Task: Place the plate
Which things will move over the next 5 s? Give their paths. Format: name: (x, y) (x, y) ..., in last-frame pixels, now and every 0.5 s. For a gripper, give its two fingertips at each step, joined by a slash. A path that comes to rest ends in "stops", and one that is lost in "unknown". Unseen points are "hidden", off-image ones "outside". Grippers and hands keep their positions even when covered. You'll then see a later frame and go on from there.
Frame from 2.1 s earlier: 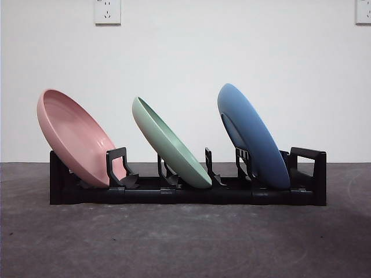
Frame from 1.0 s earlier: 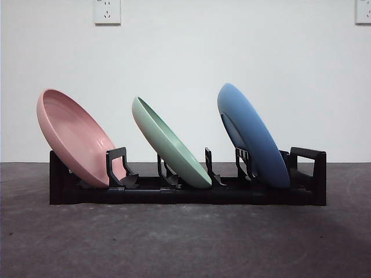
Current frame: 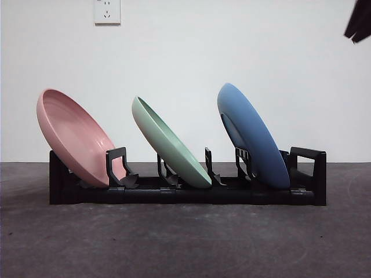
blue plate: (254, 136) (254, 136) (254, 136) (253, 135) (250, 130) (236, 65) (245, 35) (258, 86) (193, 179) (180, 219) (176, 229)
right gripper: (346, 37)/(355, 42) (295, 30)/(323, 49) (227, 61)/(250, 73) (218, 89)/(235, 94) (219, 92)/(225, 91) (209, 29)/(214, 28) outside (242, 67)/(248, 63) (182, 192)/(187, 186) (188, 256)/(190, 239) (159, 264)/(180, 236)

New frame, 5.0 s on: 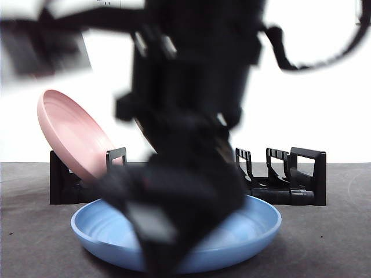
pink plate: (81, 138) (81, 138) (81, 138) (80, 138) (71, 110) (53, 75) (42, 68) (59, 106) (108, 163) (171, 212) (175, 217)
left gripper: outside outside (15, 79)/(50, 71) (39, 99)/(61, 97) (33, 77)/(39, 77) (10, 43)/(12, 43) outside outside outside (83, 207)/(91, 203) (45, 216)/(98, 202)
right gripper: (159, 276)/(180, 246) (185, 60)/(214, 61) (239, 17)/(266, 27) (241, 19)/(268, 29) (243, 20)/(270, 30) (248, 24)/(274, 33) (250, 25)/(277, 34) (253, 27)/(279, 34) stops

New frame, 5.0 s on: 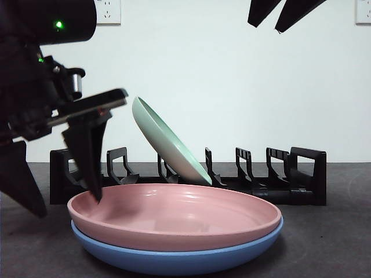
green plate: (170, 144) (170, 144) (170, 144) (170, 144) (170, 143) (165, 133) (158, 83) (165, 95) (179, 156) (177, 185) (173, 201)
left gripper: (43, 217)/(99, 202) (0, 110)/(32, 93) outside outside outside outside outside outside outside outside outside
right gripper: (253, 26)/(279, 32) (214, 5)/(244, 20) (145, 42)/(181, 58) (116, 92)/(146, 99) (128, 106)/(141, 105) (127, 96)/(134, 94) (120, 39)/(127, 38) (124, 55)/(130, 52) (133, 128)/(140, 123) (130, 180)/(138, 172) (132, 164)/(149, 157)

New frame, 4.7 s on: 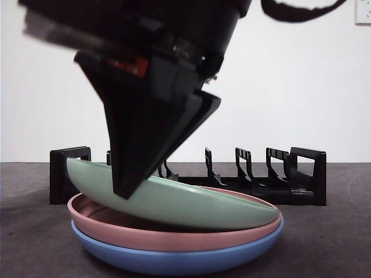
green plate: (172, 196) (173, 204) (174, 207) stops
right gripper: (122, 197)/(131, 188) (139, 143)/(161, 136) (246, 101)/(268, 98) (323, 81)/(332, 80) (332, 76)/(336, 77) (332, 76)/(336, 77) (329, 73)/(333, 74) (334, 48)/(337, 49) outside outside outside

